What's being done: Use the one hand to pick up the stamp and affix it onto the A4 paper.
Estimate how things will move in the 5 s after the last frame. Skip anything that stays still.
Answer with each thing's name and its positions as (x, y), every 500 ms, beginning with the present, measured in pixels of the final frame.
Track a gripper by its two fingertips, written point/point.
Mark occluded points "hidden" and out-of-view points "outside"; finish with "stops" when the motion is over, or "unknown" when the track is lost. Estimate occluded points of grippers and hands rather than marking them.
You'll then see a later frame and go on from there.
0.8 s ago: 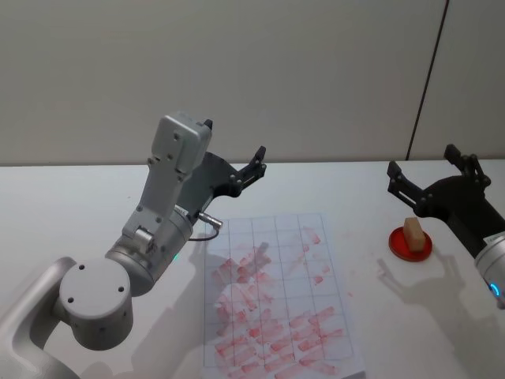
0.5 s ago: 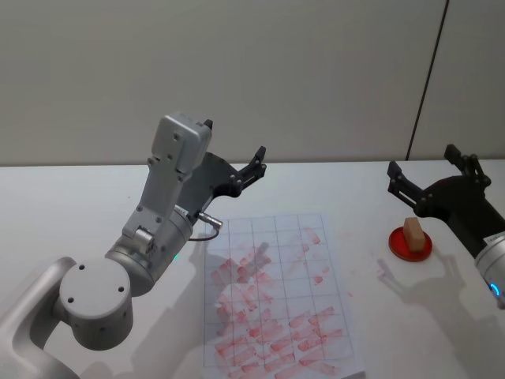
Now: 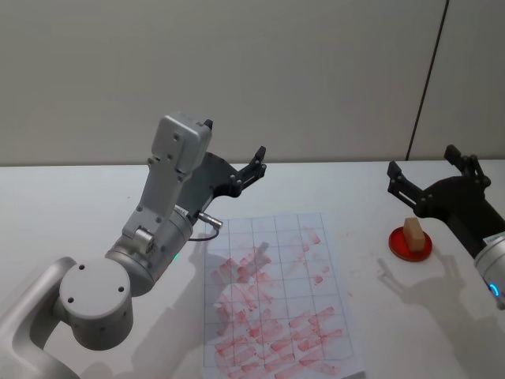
wooden stamp: (413, 235) (413, 235) (413, 235) (413, 235) (413, 235) (413, 235) (416, 236) (416, 239) (413, 237) (386, 208) (340, 231)
robot's right gripper: (392, 170)/(445, 154) (387, 185)/(439, 174) (377, 206)/(428, 201) (378, 219)/(427, 216) (383, 228)/(430, 226) (399, 233)/(427, 232) (410, 235)/(421, 234) (409, 242)/(420, 242) (405, 239)/(416, 240) (378, 206)/(389, 205) (317, 224)/(328, 221)

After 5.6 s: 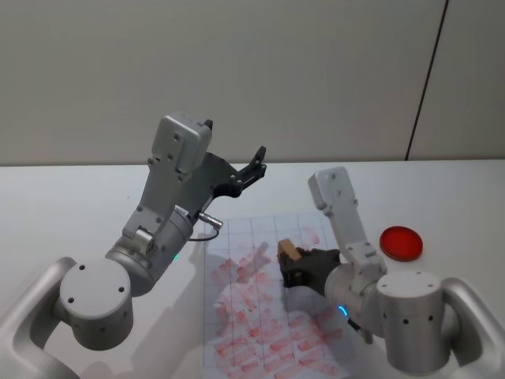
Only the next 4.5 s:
wooden stamp: (289, 256) (282, 261) (282, 263) (283, 260) (300, 224) (343, 211) (366, 215) (383, 221) (395, 228) (396, 233)
robot's right gripper: (283, 259)/(293, 255) (277, 268)/(287, 264) (277, 274)/(287, 270) (277, 269)/(287, 264) (294, 226)/(304, 221) (341, 214)/(352, 211) (374, 221)/(386, 218) (385, 227)/(395, 224) (388, 230)/(405, 227) (386, 227)/(426, 220)

